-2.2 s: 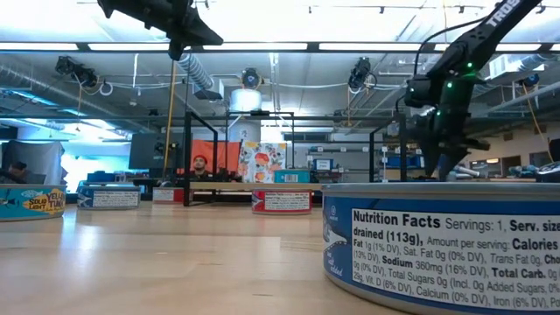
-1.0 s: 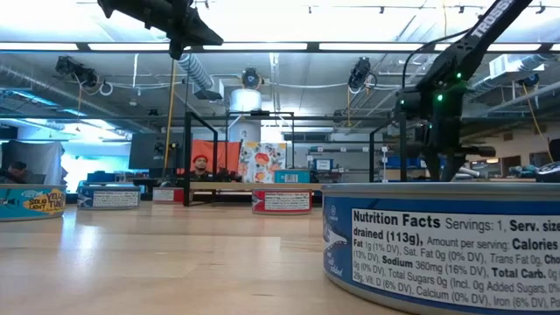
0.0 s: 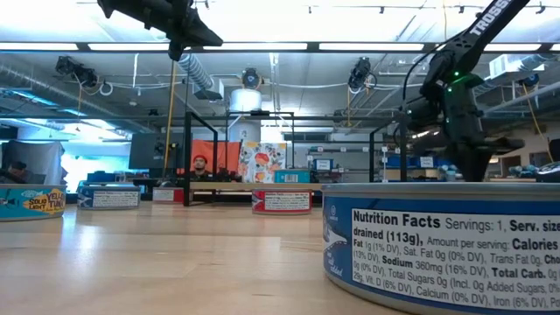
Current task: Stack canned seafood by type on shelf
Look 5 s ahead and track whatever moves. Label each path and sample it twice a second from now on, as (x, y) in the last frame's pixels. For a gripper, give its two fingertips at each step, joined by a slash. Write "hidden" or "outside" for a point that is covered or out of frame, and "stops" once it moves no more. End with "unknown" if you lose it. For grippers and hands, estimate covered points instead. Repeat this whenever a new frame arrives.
wooden shelf with black frame: (295, 171) (281, 171) (270, 171) (270, 171) (271, 171) (278, 171) (281, 171) (285, 171) stops
teal tuna can: (291, 176) (283, 176) (277, 176) (277, 176) (277, 176) (280, 176) (282, 176) stops
robot's left gripper: (224, 44)/(224, 44) (222, 49)/(222, 49) (222, 49)/(222, 49) (219, 56)/(219, 56) (174, 99)/(174, 99) (174, 118)/(174, 118) (188, 125)/(188, 125) (175, 85)/(175, 85) (172, 76)/(172, 76) stops
robot's right gripper: (476, 191)/(477, 191) (479, 187)/(480, 187) (473, 176)/(473, 176) (389, 84)/(389, 84) (368, 116)/(368, 116) (371, 121)/(371, 121) (372, 122)/(372, 122) (399, 91)/(403, 97) (453, 168)/(457, 169) (460, 202)/(465, 199) (466, 194)/(466, 195)

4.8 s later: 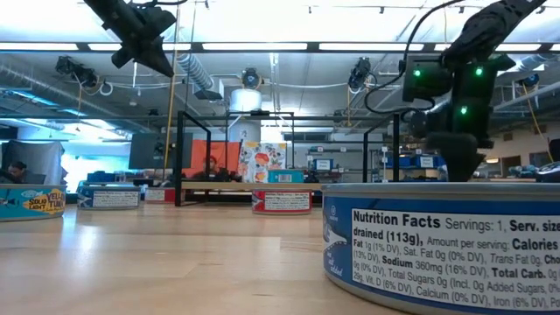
red seafood can: (282, 202) (282, 202) (282, 202) (282, 202) (282, 202) (282, 202) (282, 202) (282, 202) (290, 202) (298, 202) (304, 201)
robot's left gripper: (174, 76)/(174, 76) (176, 75)/(176, 75) (177, 74)/(177, 74) (181, 70)/(181, 70) (213, 51)/(213, 51) (239, 72)/(239, 72) (271, 89)/(271, 89) (294, 125)/(294, 125) (323, 178)/(323, 178) (337, 186)/(337, 186) (321, 214)/(321, 214)
robot's right gripper: (460, 199)/(461, 199) (474, 173)/(474, 174) (470, 169)/(470, 169) (484, 195)/(484, 195) (497, 195)/(497, 195) (472, 202)/(472, 202) (341, 141)/(341, 141) (435, 130)/(435, 130) (437, 195)/(437, 195) (416, 188)/(416, 188) (391, 209)/(391, 209)

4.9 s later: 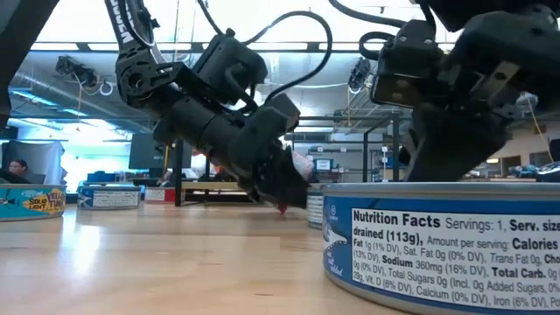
blue tuna can: (357, 210) (337, 193) (328, 164) (322, 160) (315, 171) (309, 177) (304, 177) (304, 177) (306, 177) (308, 177) (313, 178)
robot's left gripper: (324, 210)/(324, 210) (323, 213)/(323, 213) (322, 211)/(322, 211) (317, 215)/(317, 215) (309, 222)/(309, 222) (287, 199)/(287, 199) (243, 134)/(243, 134) (224, 133)/(224, 133) (197, 109)/(197, 109) (192, 112)/(192, 112) (191, 112)/(191, 112)
robot's right gripper: (400, 213)/(400, 213) (352, 168)/(352, 168) (341, 122)/(341, 122) (335, 108)/(335, 108) (336, 124)/(337, 124) (343, 73)/(345, 84) (338, 26)/(341, 46) (314, 4)/(301, 45) (342, 102)/(304, 119) (323, 125)/(294, 137) (324, 127)/(299, 140)

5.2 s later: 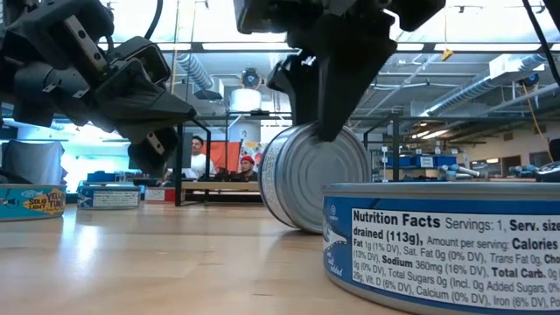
blue tuna can: (315, 179) (329, 176) (294, 105) (310, 130) (326, 154) (338, 172) (340, 178) stops
robot's left gripper: (191, 112)/(191, 112) (191, 112)/(191, 112) (220, 116)/(220, 116) (233, 118)/(233, 118) (236, 118)/(236, 118) stops
robot's right gripper: (333, 139)/(308, 150) (345, 148)/(329, 155) (301, 100)/(298, 97) (320, 135)/(319, 129) (334, 159)/(331, 153) (339, 168)/(336, 162) (339, 173)/(335, 165) (329, 154)/(329, 154) (339, 167)/(339, 167) (331, 161)/(331, 161) (334, 165)/(334, 165)

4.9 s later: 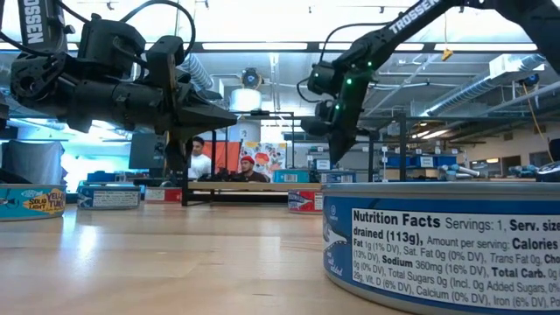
robot's right gripper: (332, 164)/(333, 164) (334, 169)/(334, 169) (326, 174)/(327, 174) (332, 176)/(332, 176) (317, 163)/(317, 163) (328, 174)/(329, 174) (334, 175)/(334, 175) (339, 176)/(340, 176) (339, 175)/(340, 175) (331, 169)/(332, 169) (290, 153)/(290, 153)

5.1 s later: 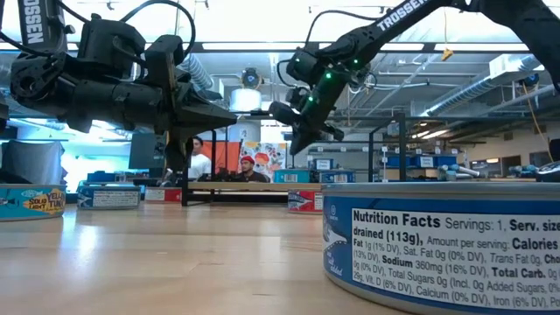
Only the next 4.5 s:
robot's left gripper: (237, 119)/(237, 119) (237, 119)/(237, 119) (237, 119)/(237, 119) (237, 119)/(237, 119) (237, 119)/(237, 119) (237, 119)/(237, 119) (254, 92)/(254, 92) (261, 58)/(261, 58) (261, 10)/(261, 10) outside
robot's right gripper: (292, 155)/(292, 155) (325, 165)/(325, 165) (333, 167)/(333, 167) (340, 174)/(340, 174) (339, 174)/(339, 174) (330, 167)/(331, 167) (289, 142)/(289, 142) (260, 57)/(260, 57) (300, 27)/(300, 27) (333, 30)/(333, 30)

